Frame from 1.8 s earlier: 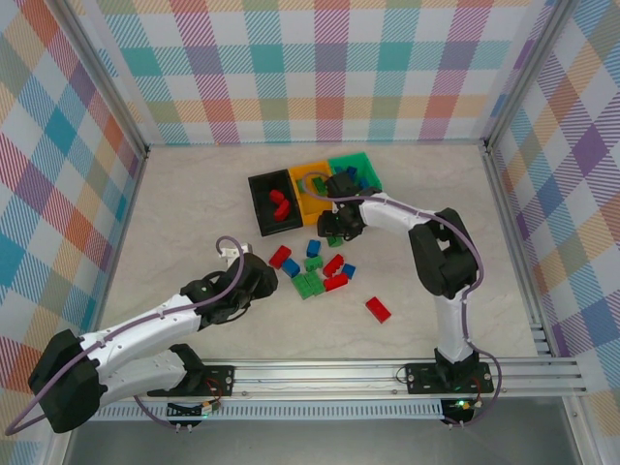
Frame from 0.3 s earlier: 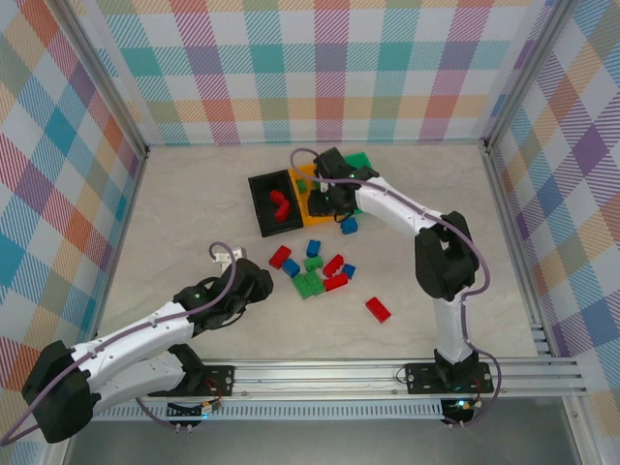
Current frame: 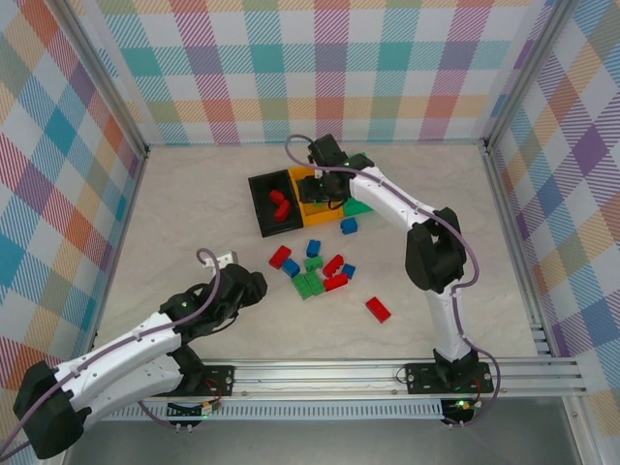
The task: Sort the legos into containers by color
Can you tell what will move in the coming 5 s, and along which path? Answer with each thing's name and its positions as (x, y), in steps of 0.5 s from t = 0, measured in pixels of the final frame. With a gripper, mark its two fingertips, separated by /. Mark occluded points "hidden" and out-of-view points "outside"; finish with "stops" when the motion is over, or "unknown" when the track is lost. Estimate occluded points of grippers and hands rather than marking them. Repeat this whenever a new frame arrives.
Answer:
red brick: (378, 309) (378, 309) (378, 309) (377, 310) hidden hidden hidden hidden (356, 281) stops
blue brick: (348, 270) (348, 270) (348, 270) (348, 270) (348, 270) (348, 270) hidden (344, 265) (343, 265) hidden (340, 260)
robot's left gripper: (242, 286)/(260, 280) (241, 293)/(258, 287) (271, 284)/(289, 279) (283, 285)/(301, 281) (276, 281)/(293, 277) (272, 281)/(290, 277) (269, 279)/(287, 274) (257, 280)/(275, 276) (244, 287)/(262, 281) stops
robot's right gripper: (305, 197)/(322, 195) (343, 258)/(360, 255) (371, 299)/(390, 298) (370, 312)/(383, 310) (360, 308)/(377, 305) (358, 308)/(375, 304) (359, 306)/(367, 304) (348, 289)/(356, 287) (351, 280)/(362, 277) (345, 277)/(355, 275) (345, 281)/(360, 277)

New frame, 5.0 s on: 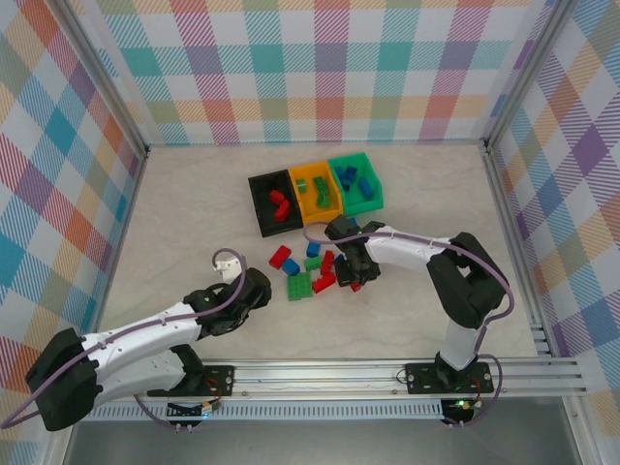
red brick: (354, 279) (347, 268) (300, 224) (270, 198) (269, 198) (269, 198) (269, 198) (269, 198) (269, 198) hidden hidden
robot's left gripper: (244, 290)/(262, 284) (245, 290)/(263, 285) (246, 288)/(264, 283) (241, 289)/(262, 282) (263, 294)/(287, 289) (275, 292)/(297, 289) (265, 293)/(289, 290) (271, 288)/(292, 288) (280, 286)/(290, 287) (303, 227)/(313, 227) (312, 189)/(328, 189)
robot's right gripper: (345, 281)/(360, 278) (342, 270)/(350, 268) (286, 208)/(294, 206) (276, 212)/(290, 209) (316, 231)/(330, 227) (334, 239)/(349, 236) (335, 239)/(350, 236) (336, 241)/(351, 238) (339, 240)/(355, 237) (357, 262)/(373, 260) (363, 271)/(379, 270)

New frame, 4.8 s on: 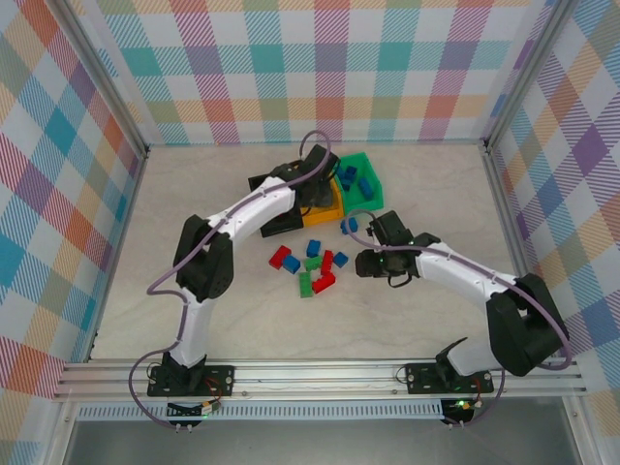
blue brick: (340, 260) hidden hidden hidden hidden (344, 255) (345, 255) hidden (348, 189) hidden hidden
robot's left gripper: (312, 197)/(323, 197) (305, 206)/(323, 205) (276, 240)/(295, 237) (271, 251)/(290, 247) (266, 258)/(285, 254) (265, 267)/(284, 262) stops
robot's right gripper: (361, 268)/(377, 267) (356, 275)/(372, 274) (340, 266)/(358, 264) (339, 266)/(357, 263) (335, 261)/(353, 257) (334, 254)/(350, 249) (338, 258)/(348, 254) (337, 226)/(347, 224) (338, 181)/(354, 181) (345, 219)/(363, 218) (341, 236)/(359, 234)

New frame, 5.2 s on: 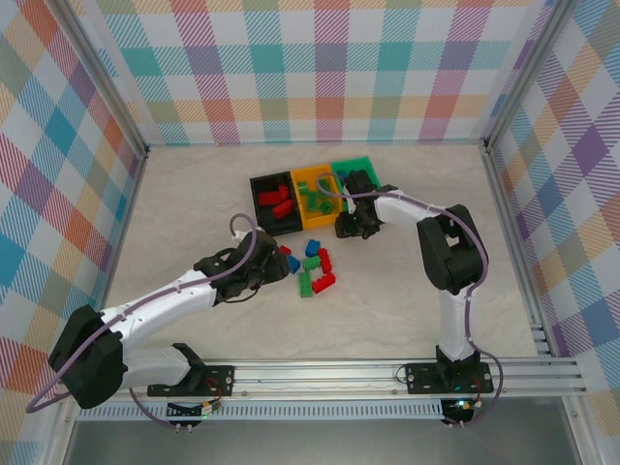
robot's left gripper: (264, 269)/(282, 264) (264, 272)/(282, 267) (269, 275)/(288, 271) (269, 279)/(291, 274) (281, 273)/(303, 269) (284, 268)/(305, 262) (283, 267)/(300, 255) (286, 272)/(302, 260) (288, 271)/(297, 264) (302, 262)/(309, 258) (330, 220)/(337, 217)
robot's right gripper: (341, 234)/(356, 232) (346, 227)/(358, 225) (349, 190)/(361, 190) (348, 198)/(365, 198) (340, 237)/(358, 235) (336, 248)/(353, 246) (332, 250)/(349, 247) (336, 253)/(353, 250) (337, 251)/(355, 248) (340, 248)/(359, 246) (365, 246)/(383, 249)

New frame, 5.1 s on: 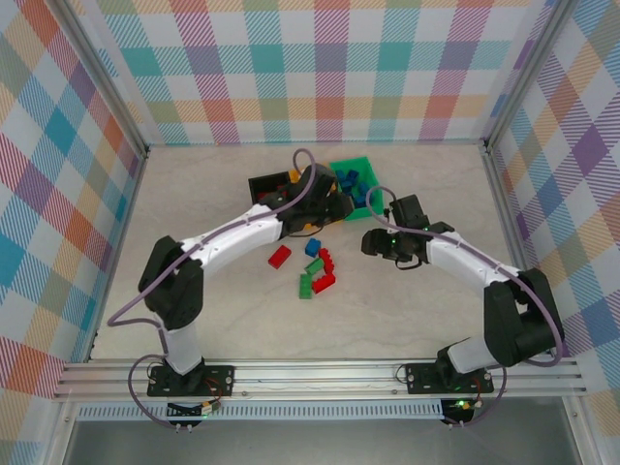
blue brick: (313, 248) (313, 248) (313, 248) (313, 248) (313, 248) (313, 248) (311, 251) (310, 253) hidden hidden (357, 182)
robot's left gripper: (340, 210)/(347, 207) (357, 182)/(370, 176) (343, 201)/(358, 192) (298, 220)/(316, 212) (246, 255)/(269, 245) (239, 270)/(261, 258) (242, 273)/(265, 262) (247, 274)/(269, 263) (250, 274)/(272, 263) (250, 273)/(273, 262) (264, 278)/(287, 268)
robot's right gripper: (366, 246)/(385, 250) (373, 258)/(392, 262) (364, 264)/(382, 269) (324, 255)/(342, 254) (308, 244)/(327, 240) (302, 250)/(320, 245) (299, 252)/(313, 247) (304, 244)/(317, 241) (340, 197)/(353, 198) (343, 179)/(360, 181) (353, 226)/(371, 227)

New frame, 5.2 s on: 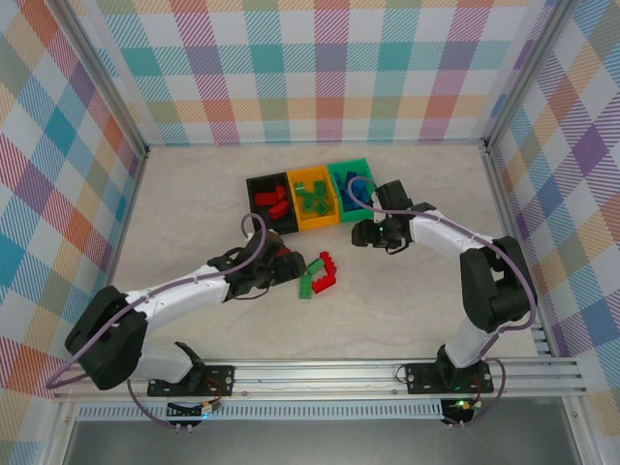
green brick: (314, 266) hidden hidden hidden hidden hidden hidden hidden (317, 182) stops
robot's left gripper: (277, 273)/(300, 266) (299, 268)/(322, 265) (303, 264)/(326, 269) (303, 268)/(323, 274) (310, 272)/(317, 274) (313, 259)/(320, 261) (313, 218)/(320, 219) (307, 180)/(322, 180) (294, 208)/(310, 207) (282, 244)/(299, 243) (270, 274)/(286, 272)
robot's right gripper: (356, 240)/(374, 241) (355, 239)/(372, 240) (354, 238)/(372, 240) (355, 240)/(373, 241) (356, 242)/(374, 243) (356, 241)/(374, 242) (358, 245)/(376, 246) (362, 248)/(380, 249) (357, 255)/(376, 257) (319, 273)/(337, 268) (319, 269)/(337, 265)

